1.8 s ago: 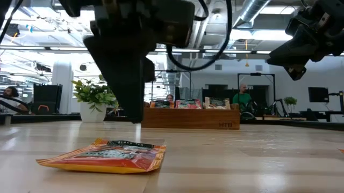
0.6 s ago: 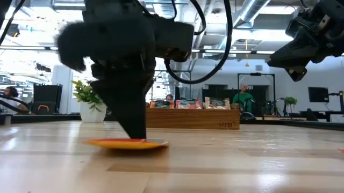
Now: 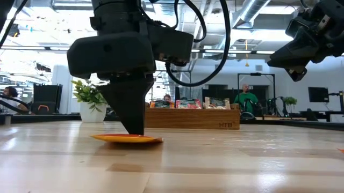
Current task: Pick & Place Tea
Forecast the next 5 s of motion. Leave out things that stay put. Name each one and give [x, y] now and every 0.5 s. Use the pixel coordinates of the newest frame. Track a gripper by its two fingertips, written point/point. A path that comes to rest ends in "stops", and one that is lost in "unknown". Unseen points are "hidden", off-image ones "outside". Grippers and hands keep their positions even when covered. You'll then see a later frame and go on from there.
orange tea packet: [128, 138] [126, 142] [132, 138] [145, 114] [159, 89] [166, 78] [163, 89] [161, 100] [161, 102] [161, 104] [162, 106]
robot's left gripper: [137, 137]/[136, 139] [140, 138]/[140, 138] [142, 130]/[142, 130] [147, 98]/[147, 98] [167, 59]/[167, 59] [165, 65]/[165, 65] [166, 75]/[166, 75] [162, 89]/[162, 89] [164, 92]/[164, 92] stops

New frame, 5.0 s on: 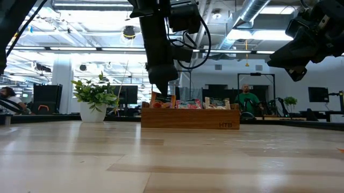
robot's left gripper: [164, 94]/[164, 94] [164, 95]/[164, 95] [164, 94]/[164, 94] [166, 94]/[166, 94] [165, 94]/[165, 94] [162, 95]/[162, 95] [159, 92]/[160, 96] [137, 56]/[140, 59] [114, 62]/[116, 64] [95, 69]/[97, 70] [72, 70]/[72, 71]
robot's right gripper: [270, 59]/[268, 64] [270, 59]/[268, 64] [270, 59]/[267, 64] [270, 59]/[267, 64] [270, 59]/[267, 64] [270, 59]/[267, 64] [270, 59]/[267, 64] [269, 58]/[267, 63] [296, 28]/[290, 37] outside outside

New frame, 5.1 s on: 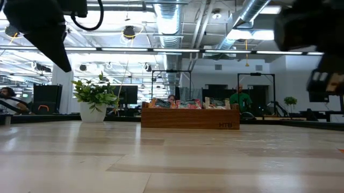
orange tea packet: [343, 151] [343, 151] [343, 151] [343, 151] hidden hidden hidden [313, 142] [315, 145] [314, 144] [312, 142]
robot's left gripper: [70, 70]/[70, 71] [67, 66]/[66, 67] [67, 65]/[67, 66] [66, 65]/[66, 67] [67, 65]/[66, 67] [67, 65]/[66, 66] stops
robot's right gripper: outside outside outside outside outside outside [310, 145]/[306, 142] [300, 144]/[297, 142] [297, 131]/[293, 129] [290, 128]/[285, 126] [296, 147]/[291, 144]

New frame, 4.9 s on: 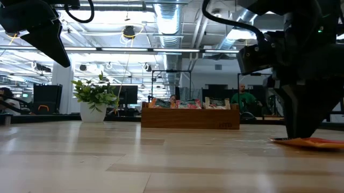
orange tea packet: [312, 143] [308, 141] [296, 131] [279, 115] [231, 79] [183, 42] [175, 36] stops
robot's left gripper: [69, 63]/[69, 65] [69, 63]/[69, 65] [69, 63]/[69, 65] [70, 63]/[70, 65] [91, 41]/[91, 39] [139, 1]/outside [156, 9]/[160, 1] [169, 11]/[173, 2] [172, 20]/[177, 12] [178, 19]/[179, 16] [177, 20]/[177, 20]
robot's right gripper: [296, 144]/[290, 141] [298, 153]/[295, 150] [295, 148]/[294, 148] [278, 99]/[278, 99] [237, 52]/[237, 52] [193, 32]/[193, 32] [184, 26]/[184, 26] stops

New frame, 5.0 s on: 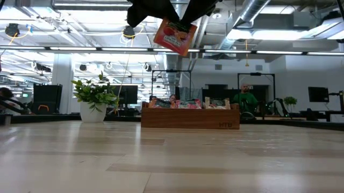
orange tea packet: [175, 36] [175, 35] [171, 35] [169, 61] [166, 86] [164, 98] [163, 106] stops
robot's left gripper: [177, 20]/[177, 20] [177, 21]/[177, 21] [175, 24]/[175, 24] [165, 42]/[165, 42] [167, 70]/[167, 70] [166, 83]/[166, 83] [162, 92]/[162, 92] [166, 88]/[166, 88] [167, 89]/[167, 89] [166, 89]/[166, 89] [163, 89]/[163, 89]
robot's right gripper: [183, 25]/[183, 25] [183, 25]/[183, 25] [186, 22]/[186, 24] [221, 30]/[218, 33] [260, 50]/[256, 53] [260, 49]/[256, 52] [243, 51]/[242, 54] [240, 52]/[238, 55] stops

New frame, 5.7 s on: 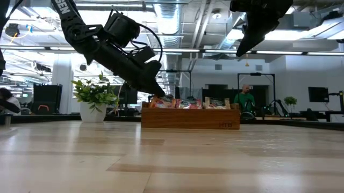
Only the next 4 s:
robot's left gripper: [163, 94]/[163, 94] [163, 95]/[163, 95] [162, 96]/[162, 96] [162, 96]/[163, 96] [162, 89]/[164, 90] [163, 87]/[165, 88] [166, 84]/[169, 83] [164, 92]/[167, 92] [161, 100]/[165, 99]

